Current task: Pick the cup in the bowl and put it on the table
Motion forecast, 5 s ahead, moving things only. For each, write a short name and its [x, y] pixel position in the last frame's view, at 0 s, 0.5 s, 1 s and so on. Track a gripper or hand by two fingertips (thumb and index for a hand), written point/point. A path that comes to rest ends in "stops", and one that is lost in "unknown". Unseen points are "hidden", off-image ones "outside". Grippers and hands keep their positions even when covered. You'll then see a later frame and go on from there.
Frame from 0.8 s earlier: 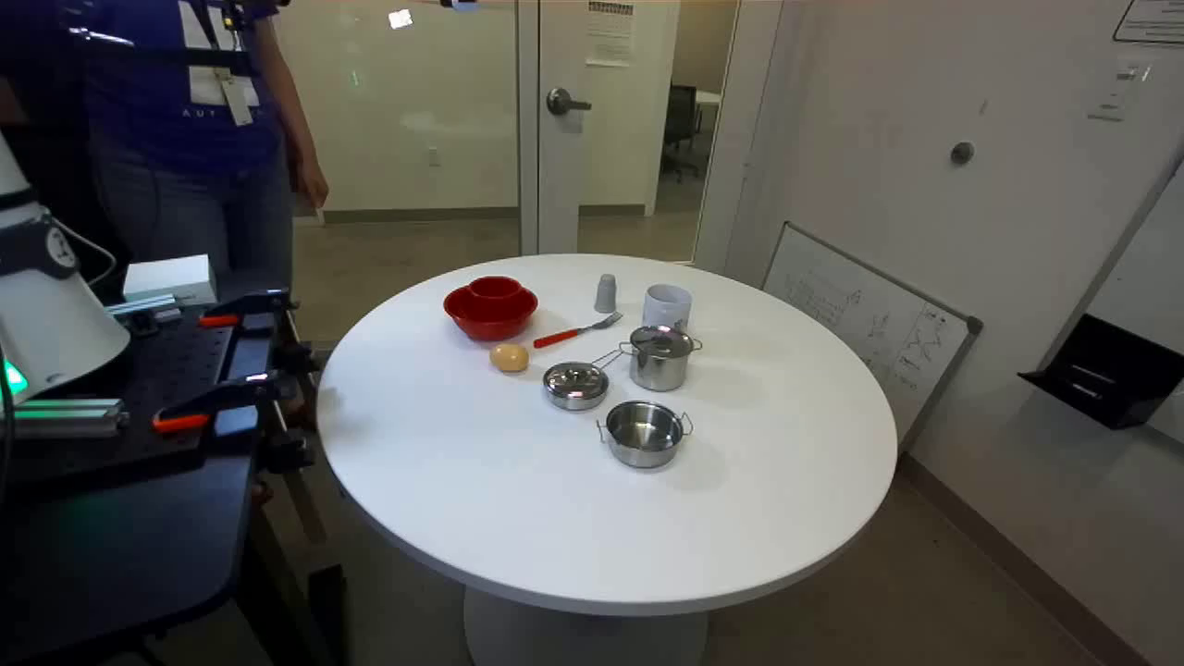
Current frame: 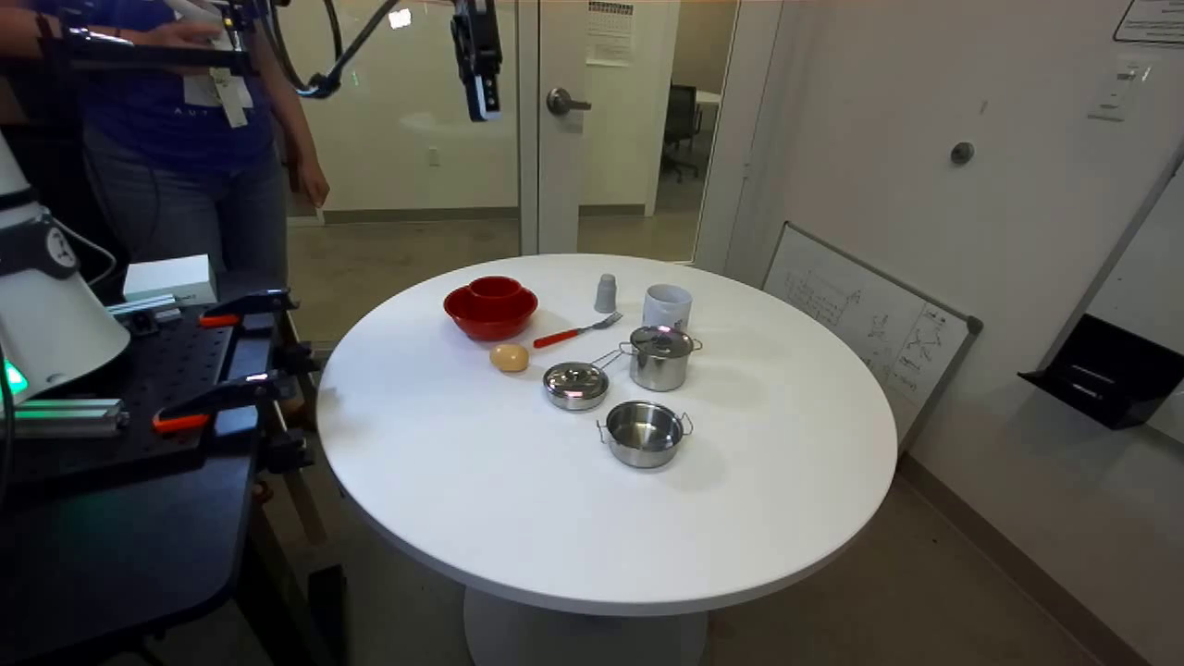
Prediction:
red cup: [496, 303] [496, 303] [496, 303] [496, 303] [496, 303] [496, 303] [496, 303] [500, 303] [510, 299] [517, 283] [524, 266]
human hand on the left: [207, 22]/[222, 33] outside outside [148, 2]/[163, 13] [181, 11]/[193, 24] [198, 22]/[211, 34] [192, 29]/[208, 41] [188, 30]/[205, 43] [187, 30]/[204, 43] outside outside
gripper: [497, 117]/[484, 121] [488, 208]/[480, 191] [485, 219]/[477, 199] [486, 243]/[473, 222] [501, 263]/[483, 243] [516, 292]/[497, 273] [518, 313]/[501, 294] [514, 318]/[507, 309] [517, 308]/[516, 306] [518, 307]/[516, 306] [531, 275]/[529, 273]

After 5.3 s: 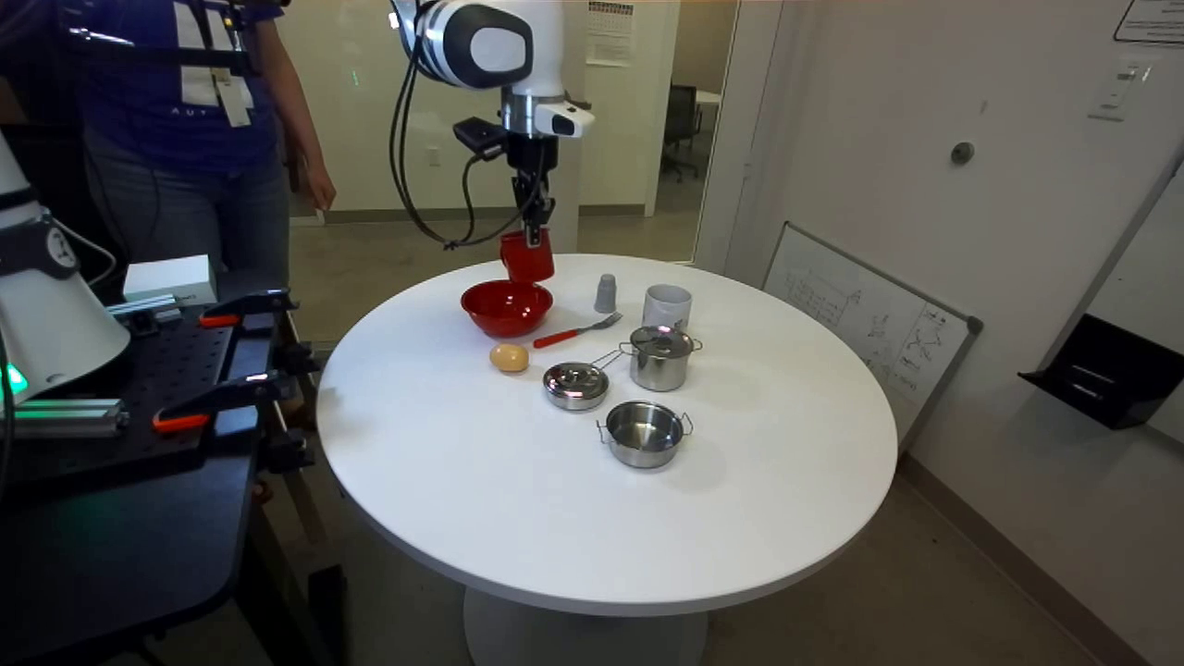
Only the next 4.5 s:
red cup: [527, 257] [516, 245] [483, 257] [480, 271] [470, 290] [457, 312] [465, 349] [472, 368] stops
human hand on the left: outside outside outside outside outside [32, 16]/[46, 33] [44, 34]/[66, 53] [42, 38]/[60, 57] [26, 22]/[43, 40] [17, 9]/[31, 26]
gripper: [534, 246]/[533, 244] [517, 232]/[517, 231] [474, 245]/[476, 242] [462, 260]/[465, 257] [451, 263]/[454, 261] [444, 295]/[447, 293] [453, 337]/[456, 335] [457, 359]/[461, 357] [450, 369]/[466, 360] [442, 366]/[479, 348]

